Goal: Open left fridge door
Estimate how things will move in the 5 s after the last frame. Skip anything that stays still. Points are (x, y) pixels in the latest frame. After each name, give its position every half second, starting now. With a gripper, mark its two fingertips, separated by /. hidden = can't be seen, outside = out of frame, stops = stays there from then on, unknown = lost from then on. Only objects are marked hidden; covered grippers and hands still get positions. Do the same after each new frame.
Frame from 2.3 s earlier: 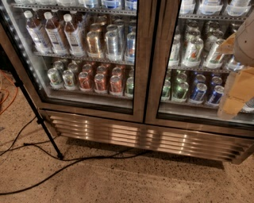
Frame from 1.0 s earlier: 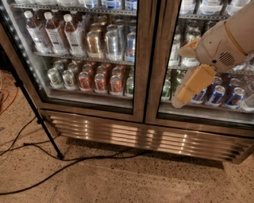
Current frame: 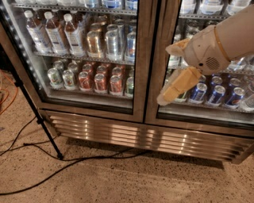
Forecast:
robot gripper: (160, 102)/(167, 49) (149, 92)/(161, 41) (143, 87)/(158, 37) (141, 83)/(158, 32) (138, 74)/(159, 24) (134, 72)/(154, 22) (132, 70)/(152, 20) (131, 68)/(151, 17) (129, 65)/(150, 14) (131, 57)/(150, 16) (133, 50)/(150, 19)

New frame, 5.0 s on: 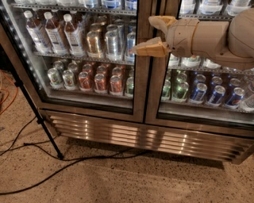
robot gripper: (133, 50)/(150, 19) (135, 48)/(152, 17) (136, 45)/(153, 16) (136, 42)/(151, 16) (135, 40)/(151, 16) (135, 38)/(150, 15) (135, 39)/(150, 15) (135, 38)/(150, 15) (135, 38)/(150, 14) (134, 37)/(150, 14) (133, 35)/(150, 13)

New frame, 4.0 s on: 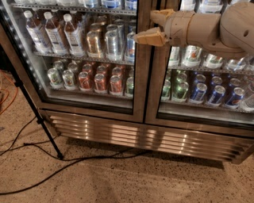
robot gripper: (135, 38)/(150, 14) (134, 37)/(150, 14) (133, 35)/(150, 13) (133, 34)/(150, 13) (133, 34)/(150, 13) (133, 34)/(150, 13) (133, 34)/(150, 13) (136, 28)/(150, 14) (138, 25)/(148, 15) (138, 24)/(146, 17) (138, 25)/(145, 18)

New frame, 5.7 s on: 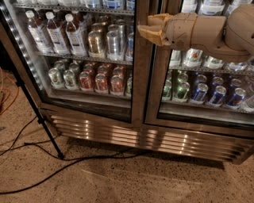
steel-framed glass fridge door: (81, 57) (81, 58) (80, 59) (80, 59) (79, 59) (79, 60) (79, 61) (78, 61) stops
robot gripper: (139, 27)/(146, 20) (137, 29)/(144, 21) (135, 30)/(142, 22) (134, 31)/(141, 23) (133, 31)/(140, 24) (132, 32)/(139, 24) (129, 34)/(136, 26) (128, 34)/(136, 26) (128, 34)/(135, 27) (126, 35)/(133, 28) (124, 36)/(131, 29)

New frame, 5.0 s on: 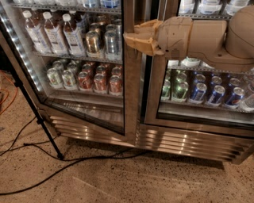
robot gripper: (124, 36)/(131, 29) (125, 36)/(132, 29) (123, 37)/(130, 30) (123, 37)/(130, 30) (123, 36)/(130, 30) (122, 44)/(131, 29) (118, 67)/(133, 26) (116, 69)/(134, 23) (115, 72)/(134, 21) (116, 75)/(139, 19) (142, 86)/(188, 32)

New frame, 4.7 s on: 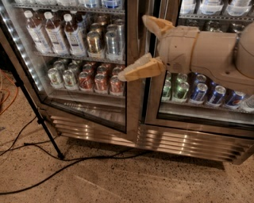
steel-framed glass fridge door: (79, 61) (77, 63) (76, 64) (74, 66) (74, 67) (73, 67) stops
robot gripper: (119, 77)/(144, 19) (153, 91)/(210, 38) (176, 96)/(243, 55) (192, 94)/(248, 66) (206, 84)/(230, 70) (205, 77)/(208, 72) (177, 72)/(179, 68) (150, 67)/(152, 63) (134, 64)/(136, 60) (127, 62)/(129, 59) (126, 63)/(129, 60)

